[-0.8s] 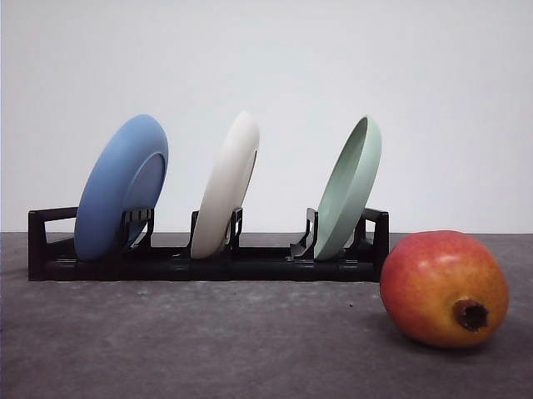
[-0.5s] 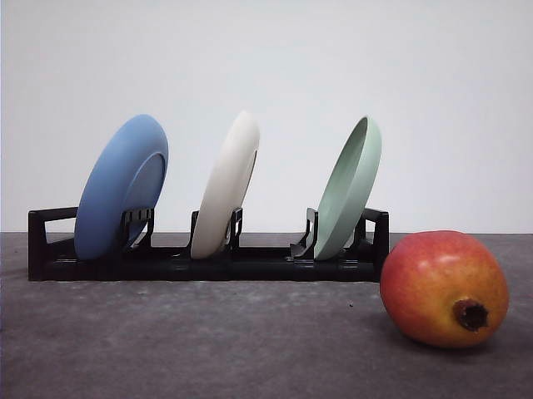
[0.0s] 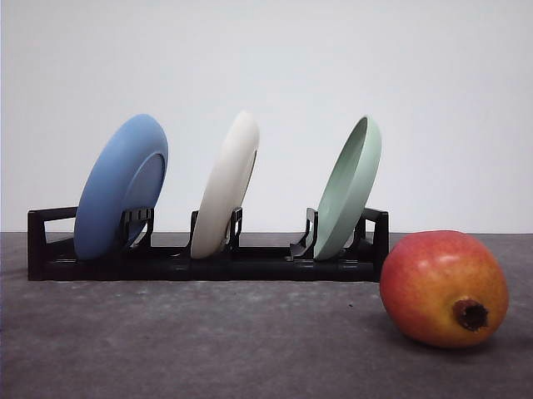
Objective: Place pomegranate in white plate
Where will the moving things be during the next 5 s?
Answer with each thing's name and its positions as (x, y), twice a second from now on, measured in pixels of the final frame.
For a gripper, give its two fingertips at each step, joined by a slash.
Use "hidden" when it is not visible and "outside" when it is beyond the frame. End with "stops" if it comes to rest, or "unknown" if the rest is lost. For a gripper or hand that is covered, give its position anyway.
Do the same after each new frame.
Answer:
white plate: (226, 185) (226, 185) (226, 185) (226, 185) (226, 185) (226, 185) (226, 185) (226, 185) (226, 185) (228, 185) (232, 123)
black robot gripper: outside outside outside outside outside outside outside (222, 135)/(273, 118) (236, 136)/(268, 133) (251, 131)/(268, 132) (252, 64)/(269, 66)

